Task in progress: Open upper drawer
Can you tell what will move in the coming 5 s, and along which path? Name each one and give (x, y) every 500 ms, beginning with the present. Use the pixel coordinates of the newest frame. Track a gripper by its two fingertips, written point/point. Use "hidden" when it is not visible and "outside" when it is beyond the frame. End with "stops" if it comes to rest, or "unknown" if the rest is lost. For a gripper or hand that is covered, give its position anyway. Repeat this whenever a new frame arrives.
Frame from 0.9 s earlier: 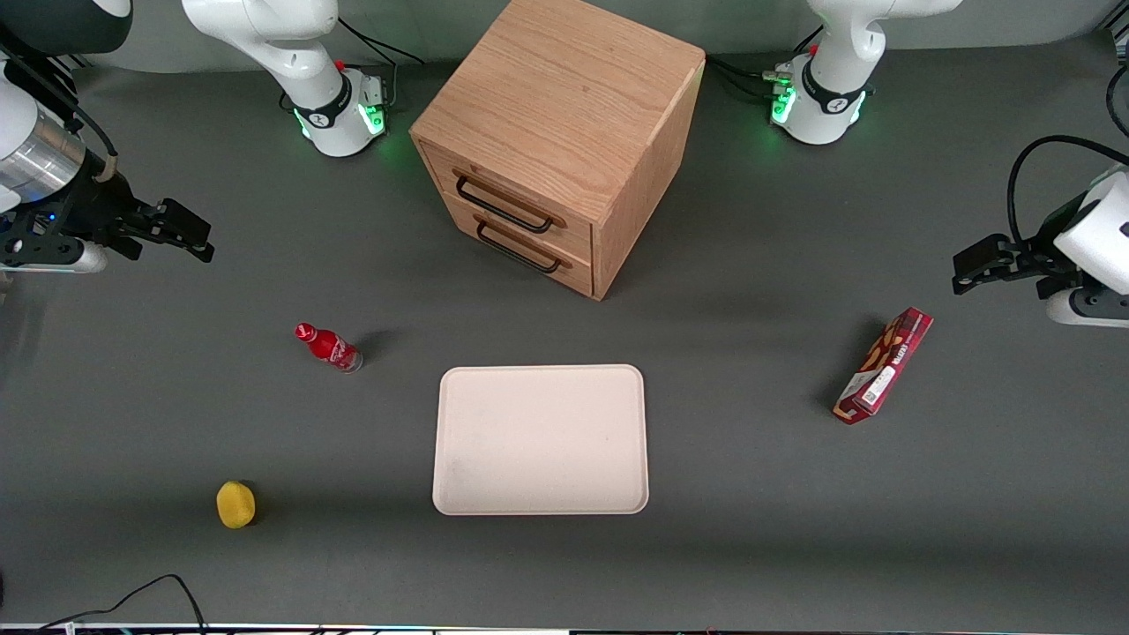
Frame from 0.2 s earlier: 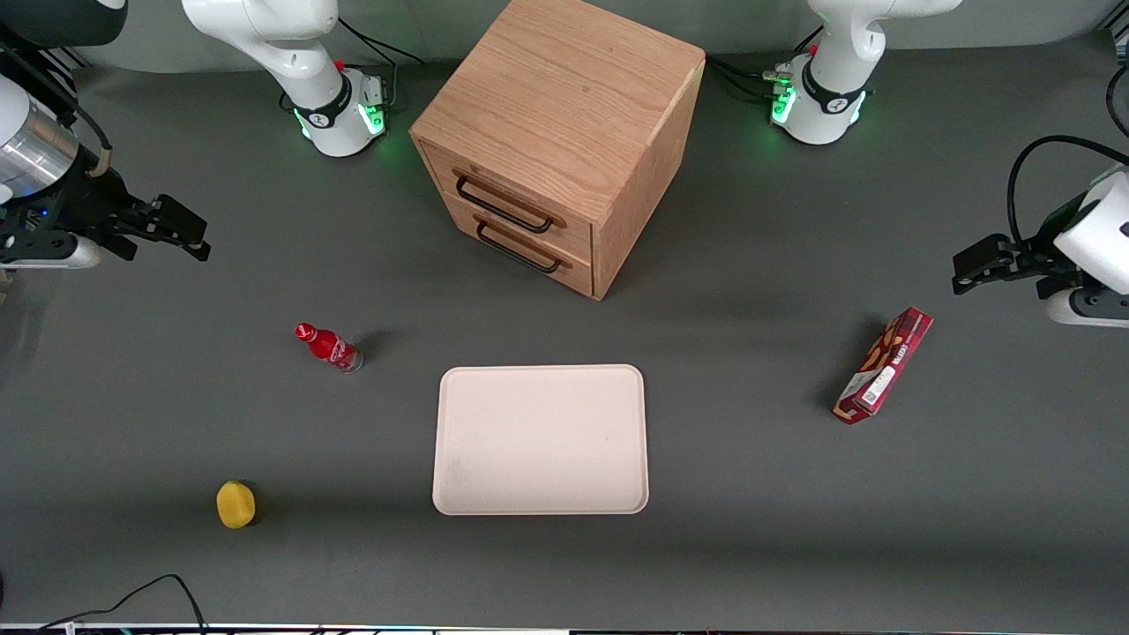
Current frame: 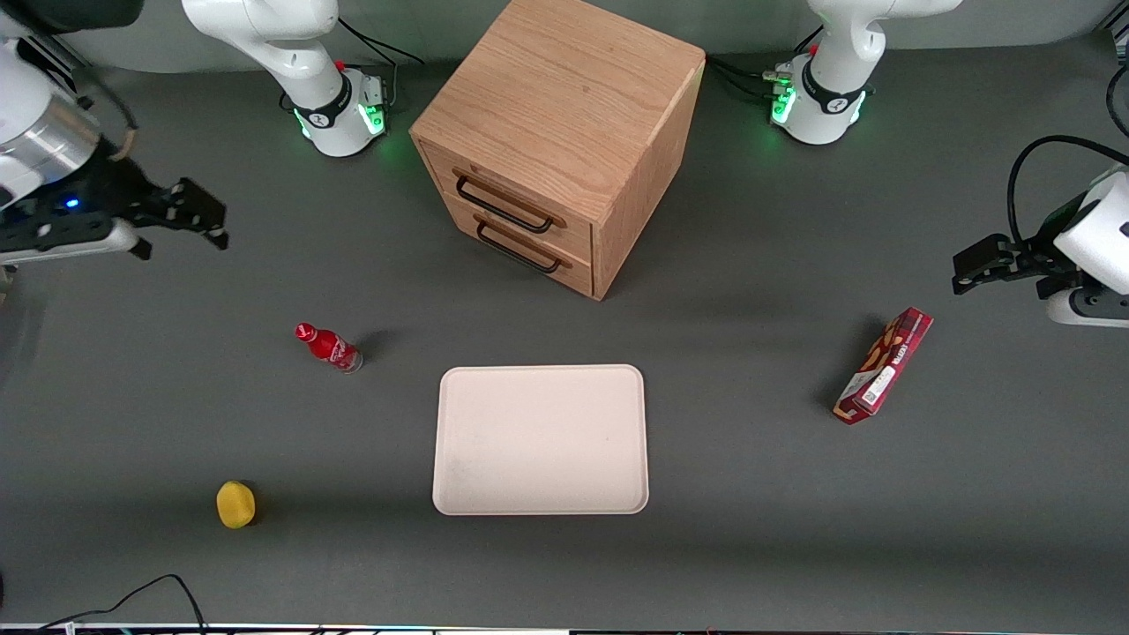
wooden upper drawer with black handle: (552, 138) (552, 138) (552, 138) (552, 138) (552, 138) (552, 138) (552, 138) (551, 139) (535, 164) (517, 193) (498, 222)
gripper: (154, 254)/(225, 245) (297, 206)/(360, 174) (382, 231)/(418, 175) (437, 234)/(464, 181) (456, 244)/(484, 196) (474, 245)/(501, 198) (478, 248)/(506, 203) (478, 257)/(506, 212) (468, 289)/(496, 245) (443, 323)/(474, 279) (430, 352)/(458, 306)

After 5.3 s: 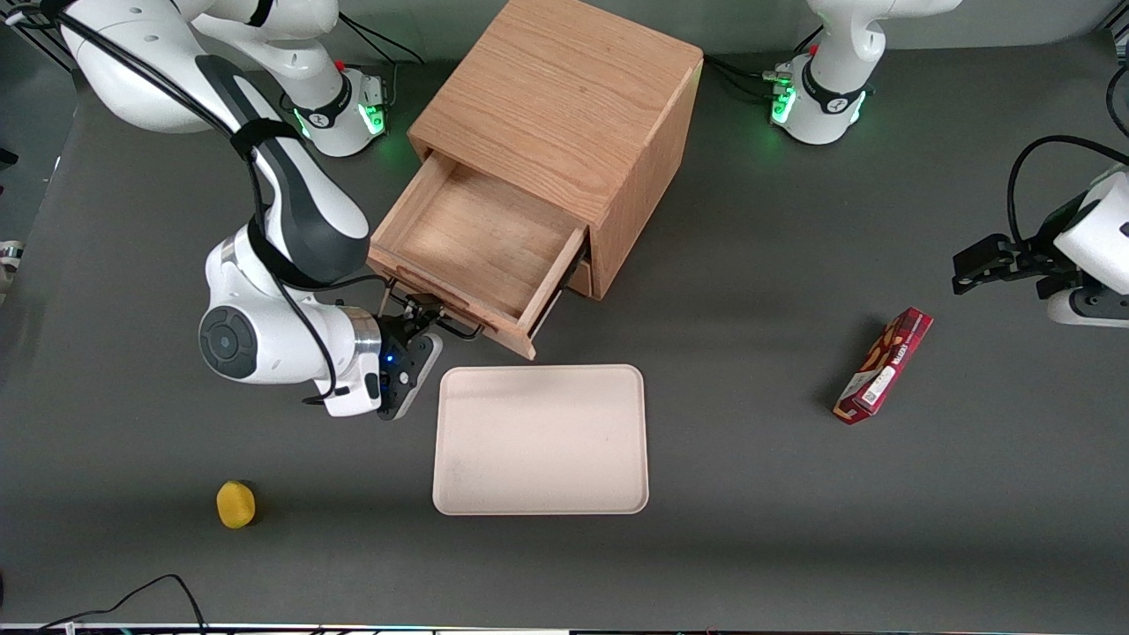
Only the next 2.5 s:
wooden upper drawer with black handle: (487, 240) (479, 251) (472, 262) stops
gripper: (420, 366)/(447, 320) (394, 388)/(419, 340) (377, 397)/(400, 346) (324, 307)/(377, 266) (226, 259)/(295, 258) (173, 271)/(236, 274)

